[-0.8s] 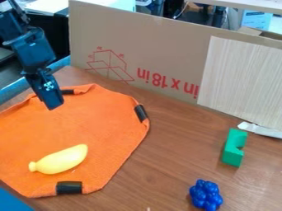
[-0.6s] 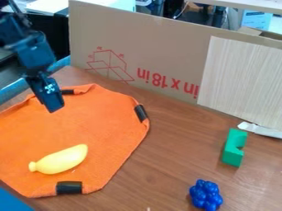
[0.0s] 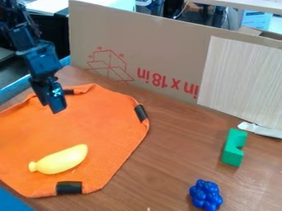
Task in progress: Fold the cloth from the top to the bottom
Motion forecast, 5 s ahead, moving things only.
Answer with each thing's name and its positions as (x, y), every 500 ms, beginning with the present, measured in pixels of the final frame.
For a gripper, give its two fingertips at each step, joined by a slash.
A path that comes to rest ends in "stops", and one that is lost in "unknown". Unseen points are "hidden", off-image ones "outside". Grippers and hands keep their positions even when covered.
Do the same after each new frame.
orange cloth: (65, 137) (65, 137) (65, 137) (65, 137) (65, 136) (65, 136) (66, 134) (67, 133) (70, 136) (75, 143) (77, 148)
black robot gripper: (60, 111)/(46, 104) (63, 106)/(50, 98) (62, 99)/(49, 91) (61, 92)/(48, 84) (63, 92)/(50, 84) (65, 93)/(53, 87) (67, 93)/(60, 91) (76, 93)/(71, 92) (88, 101)/(83, 100) (86, 126)/(76, 129) (85, 140)/(71, 146)

